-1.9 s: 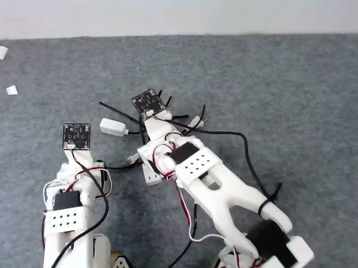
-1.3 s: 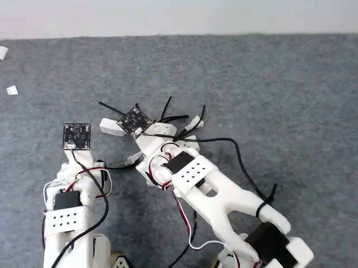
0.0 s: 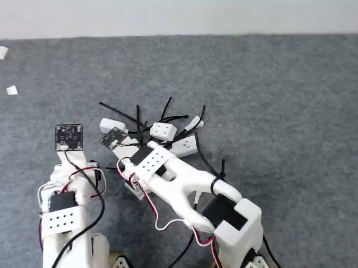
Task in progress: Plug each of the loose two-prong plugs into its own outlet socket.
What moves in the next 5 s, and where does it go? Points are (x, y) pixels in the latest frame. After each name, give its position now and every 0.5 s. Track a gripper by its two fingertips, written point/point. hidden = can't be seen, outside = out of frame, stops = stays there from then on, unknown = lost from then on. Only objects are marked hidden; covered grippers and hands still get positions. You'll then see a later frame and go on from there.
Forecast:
white outlet socket: hidden hidden (171, 164) (171, 164) (171, 164) hidden hidden hidden hidden hidden (166, 147)
white outlet socket: (162, 132) (162, 132) (162, 132) (162, 132) (162, 132) (164, 123) (162, 112) (161, 109) (163, 108) hidden hidden
white outlet socket: (185, 146) (185, 146) (185, 146) (185, 146) (185, 146) (182, 138) (181, 126) (182, 122) (181, 120) stops
white two-prong plug: hidden hidden (156, 149) (156, 149) (156, 149) hidden (147, 128) hidden hidden hidden hidden
white two-prong plug: (195, 123) (204, 125) (214, 126) (217, 126) stops
left gripper: (77, 179)/(92, 177) (81, 179)/(96, 177) (84, 179)/(99, 177) (105, 182)/(129, 183) (140, 183)/(169, 184) (154, 164)/(176, 164) (161, 153)/(179, 153) (164, 149)/(183, 149) (161, 146)/(182, 144) (160, 147)/(178, 146) (158, 147)/(175, 148)

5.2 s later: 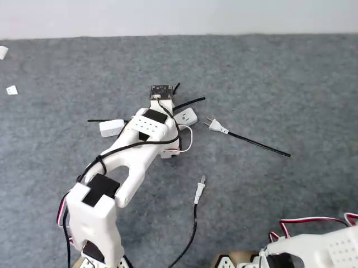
white outlet socket: (166, 147) hidden hidden hidden (140, 189) (153, 187) (166, 188) (172, 190) (175, 190) (180, 192) (191, 197)
left gripper: (158, 147)/(173, 149) (147, 165)/(162, 167) (135, 182)/(151, 185) (129, 186)/(143, 189) (123, 187)/(135, 189) (134, 183)/(145, 185) (147, 179)/(159, 181) (156, 174)/(168, 175) (165, 167)/(177, 168) (173, 165)/(186, 166) (179, 184)/(191, 187)

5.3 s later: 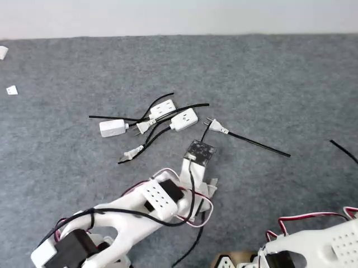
white outlet socket: (198, 199) (204, 201) (210, 202) (221, 206) (224, 207) (225, 208) (225, 208) (226, 216) (205, 208) (168, 185) (144, 175)
white two-prong plug: (210, 192) (214, 193) (219, 194) (228, 198) (235, 200) (236, 200) (236, 200) (237, 202) (225, 191) (205, 171) (194, 159)
joined white plug and socket: (352, 158) (352, 158) (352, 159) (352, 159) (352, 161) (352, 161) (352, 161) (352, 161) (352, 161) (352, 161) (353, 169)
left gripper: (182, 195)/(194, 199) (188, 196)/(199, 200) (195, 197)/(205, 201) (204, 199)/(214, 203) (200, 193)/(212, 197) (204, 205)/(226, 213) (212, 209)/(233, 216) (218, 213)/(234, 220) (199, 202)/(214, 209) (163, 178)/(178, 184) (138, 167)/(153, 173)

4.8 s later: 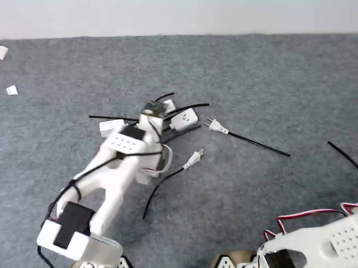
white outlet socket: (147, 171) (139, 179) (130, 186) (117, 190) (116, 189) (117, 187) hidden hidden hidden hidden (145, 187)
joined white plug and socket: (352, 161) (353, 180) (354, 195) stops
left gripper: (141, 163)/(157, 169) (133, 173)/(149, 178) (125, 181)/(140, 186) (111, 184)/(126, 187) (110, 183)/(126, 186) (111, 181)/(126, 185) (109, 178)/(124, 182) (107, 176)/(122, 180) (106, 176)/(121, 180) (116, 180)/(132, 184) (135, 181)/(151, 184)
right gripper: outside outside (237, 143)/(249, 140) (183, 159)/(194, 151) (177, 164)/(186, 154) (189, 166)/(196, 153) (193, 166)/(195, 152) (192, 167)/(191, 154) (191, 168)/(190, 159) (201, 159)/(204, 152) (231, 174)/(238, 169)

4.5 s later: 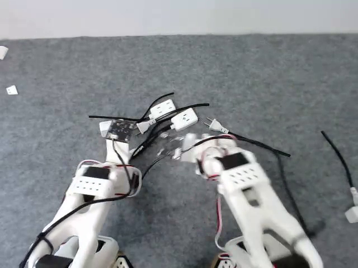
white outlet socket: hidden (145, 187) (147, 188) (148, 189) (148, 189) (148, 189) (158, 194) (180, 201) stops
left gripper: (116, 180)/(132, 184) (135, 181)/(151, 184) (140, 183)/(156, 185) (137, 188)/(184, 194) (120, 188)/(149, 192) (119, 186)/(131, 188) (142, 191)/(152, 193) (161, 197)/(171, 199) (156, 186)/(166, 189) (138, 183)/(148, 185) (134, 174)/(144, 175)
right gripper: (201, 159)/(204, 152) (231, 174)/(238, 169) (243, 174)/(250, 172) (243, 174)/(251, 172) (243, 174)/(251, 173) (243, 174)/(251, 173) (243, 174)/(251, 173) (243, 174)/(251, 173) (243, 174)/(251, 173) (244, 174)/(258, 171) (241, 175)/(256, 171)

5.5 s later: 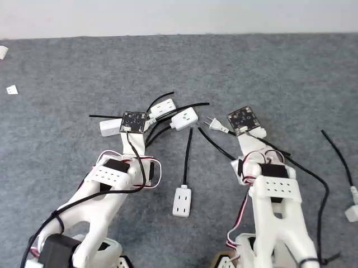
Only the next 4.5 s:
left gripper: (134, 174)/(144, 175) (134, 174)/(144, 175) (134, 174)/(144, 175) (134, 174)/(144, 175) (134, 174)/(144, 175) (134, 174)/(144, 175) (134, 174)/(144, 175) (134, 174)/(144, 175) (133, 174)/(143, 175) (138, 179)/(148, 182)
right gripper: (243, 173)/(257, 166) (239, 169)/(253, 160) (237, 170)/(250, 160) (235, 166)/(246, 157) (237, 166)/(245, 158) (237, 166)/(245, 160) (238, 167)/(245, 162) (239, 167)/(245, 162) (243, 163)/(250, 159) (223, 172)/(230, 167)

